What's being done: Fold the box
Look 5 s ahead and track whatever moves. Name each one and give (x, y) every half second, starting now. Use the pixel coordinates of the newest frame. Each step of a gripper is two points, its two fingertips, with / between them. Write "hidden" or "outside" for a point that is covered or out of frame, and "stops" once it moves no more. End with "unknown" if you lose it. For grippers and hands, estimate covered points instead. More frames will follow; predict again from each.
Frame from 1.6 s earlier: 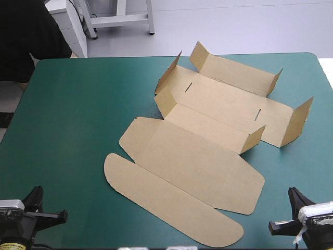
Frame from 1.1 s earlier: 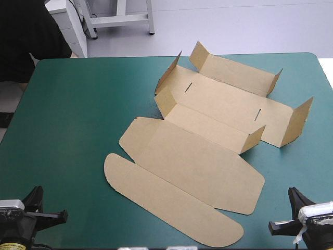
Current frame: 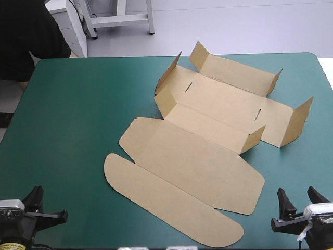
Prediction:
brown cardboard box: (206, 144) (206, 144) (206, 144) (206, 144) (206, 144) (207, 147) (204, 154) (188, 155) (187, 156) (180, 158) (180, 157)
right gripper: (280, 189)/(311, 187) (275, 169)/(294, 159) (268, 149)/(278, 133) (252, 136)/(267, 141) (252, 135)/(264, 140) (251, 133)/(255, 134) (240, 118)/(243, 117) (210, 110)/(212, 107) (186, 108)/(187, 105) (177, 109)/(178, 106) (183, 103)/(186, 96)

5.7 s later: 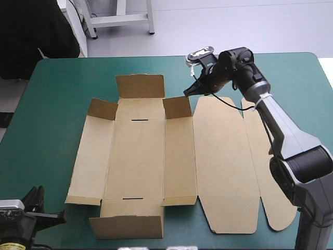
brown cardboard box: (181, 157) (181, 157) (181, 157) (181, 157) (181, 157) (182, 156) (181, 152) (178, 147) (176, 150) (179, 158) (181, 160)
left gripper: (34, 187)/(41, 186) (17, 189)/(57, 184) (15, 146)/(50, 146) (66, 139)/(68, 157) (86, 160)/(75, 172) (107, 166)/(88, 170) (98, 156)/(89, 158) (96, 137)/(92, 138) (108, 111)/(105, 111) (123, 97)/(121, 98) (132, 86)/(132, 89)
right gripper: (193, 94)/(199, 81) (227, 103)/(235, 94) (250, 150)/(258, 136) (255, 173)/(261, 155) (254, 172)/(260, 155) (254, 172)/(260, 155) (254, 172)/(260, 155) (254, 171)/(260, 155) (254, 172)/(260, 155) stops

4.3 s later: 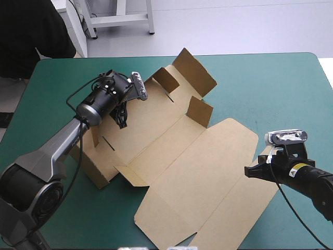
brown cardboard box: (178, 157) (180, 159) (182, 161) (182, 162) stops
left gripper: (119, 102)/(117, 101) (128, 91)/(127, 93) (138, 80)/(138, 85) (142, 83)/(143, 88) (145, 88)/(146, 93) (144, 90)/(145, 95) stops
right gripper: (254, 172)/(260, 156) (253, 173)/(259, 157) (253, 173)/(259, 158) (252, 173)/(258, 158) (251, 172)/(257, 158) (249, 170)/(252, 156) (248, 148)/(249, 133) (249, 97)/(254, 81) (247, 74)/(254, 59) (241, 84)/(248, 71) (242, 97)/(247, 86)

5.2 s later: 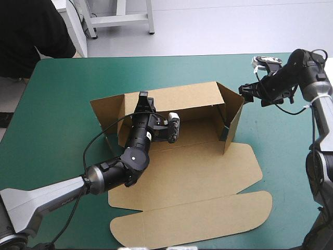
brown cardboard box: (181, 165) (181, 165) (181, 165) (181, 165) (181, 165) (180, 166) (180, 165) (188, 156) (196, 149) (193, 155) (191, 159)
left gripper: (144, 92)/(145, 96) (144, 92)/(145, 96) (144, 92)/(145, 96) (144, 92)/(145, 96) (144, 92)/(145, 96) (144, 92)/(145, 96) (144, 92)/(146, 97) (163, 103)/(163, 107) (173, 111)/(172, 115) (147, 106)/(145, 109) (104, 96)/(103, 99)
right gripper: (242, 102)/(248, 91) (233, 117)/(237, 109) (227, 125)/(228, 120) (222, 128)/(220, 123) (212, 123)/(211, 119) (213, 114)/(216, 111) (215, 111)/(219, 108) (222, 102)/(226, 100) (229, 95)/(233, 93) (225, 99)/(229, 97) (223, 102)/(227, 99)

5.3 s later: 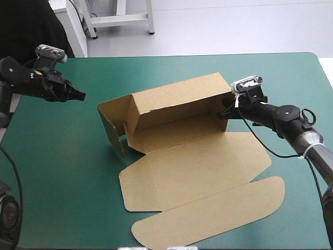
brown cardboard box: (191, 161) (191, 161) (188, 155) (192, 172) (194, 179) (193, 177) stops
left gripper: (73, 89)/(72, 92) (68, 121)/(68, 124) (56, 128)/(57, 131) stops
right gripper: (223, 102)/(226, 100) (222, 102)/(226, 100) (227, 96)/(230, 94) (232, 108)/(236, 107) (233, 117)/(236, 116) (226, 115)/(230, 114) (219, 116)/(230, 115) (223, 112)/(247, 112) (217, 115)/(244, 114) (217, 124)/(244, 123) (215, 133)/(242, 131)

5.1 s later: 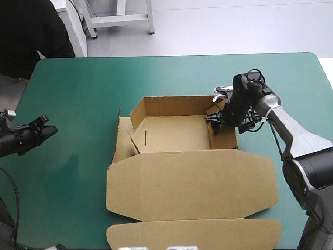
brown cardboard box: (191, 177) (190, 177) (192, 160) (188, 147) (183, 143) (187, 146) (194, 149) (201, 152) (188, 152) (183, 151) (182, 149)
left gripper: (57, 128)/(58, 130) (57, 128)/(58, 130) (57, 130)/(58, 133) (68, 131)/(69, 135) (89, 133)/(89, 137) (108, 129)/(108, 132) (123, 120)/(123, 123) (138, 111)/(138, 115) (140, 106)/(140, 109) (142, 101)/(142, 105) (144, 96)/(144, 101)
right gripper: (215, 134)/(241, 133) (227, 132)/(232, 131) (237, 114)/(241, 113) (242, 99)/(246, 98) (238, 94)/(243, 93) (237, 97)/(241, 95) (239, 99)/(243, 97) (240, 101)/(244, 99) (227, 103)/(231, 102) (222, 104)/(226, 102) (221, 104)/(225, 102)

